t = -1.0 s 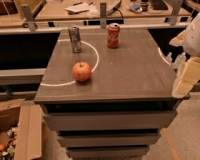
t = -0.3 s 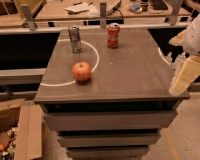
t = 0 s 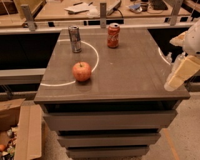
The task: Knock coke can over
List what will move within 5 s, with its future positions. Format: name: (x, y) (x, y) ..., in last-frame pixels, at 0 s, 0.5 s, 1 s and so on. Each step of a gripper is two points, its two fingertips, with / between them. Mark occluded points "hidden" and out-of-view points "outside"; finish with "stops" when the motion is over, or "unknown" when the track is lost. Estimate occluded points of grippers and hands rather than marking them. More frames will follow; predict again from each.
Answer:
robot gripper: (168, 88)/(171, 42) (156, 75)/(171, 39) (147, 63)/(167, 36) (142, 58)/(163, 35) (136, 52)/(159, 33) (129, 47)/(153, 31) (121, 42)/(144, 27) (114, 39)/(135, 23) (108, 38)/(128, 22) (105, 34)/(117, 24) (106, 32)/(110, 26)

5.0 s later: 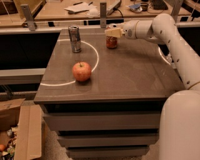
red Coca-Cola can: (112, 36) (117, 34) (119, 35) (119, 37) (118, 37) (115, 40) (110, 46) (106, 51) (104, 54) (102, 55) (99, 60)
robot gripper: (106, 32)/(110, 26) (111, 31)/(115, 24) (112, 36)/(116, 24) (112, 40)/(116, 25) (111, 42)/(115, 25) (109, 46)/(110, 29) (105, 54)/(102, 38) (103, 61)/(96, 45) (103, 65)/(94, 51) (105, 66)/(92, 48) (113, 72)/(88, 39)

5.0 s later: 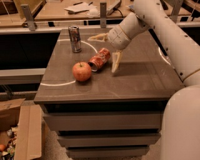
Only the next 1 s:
robot gripper: (113, 72)/(88, 39) (116, 72)/(94, 35) (117, 72)/(106, 30)

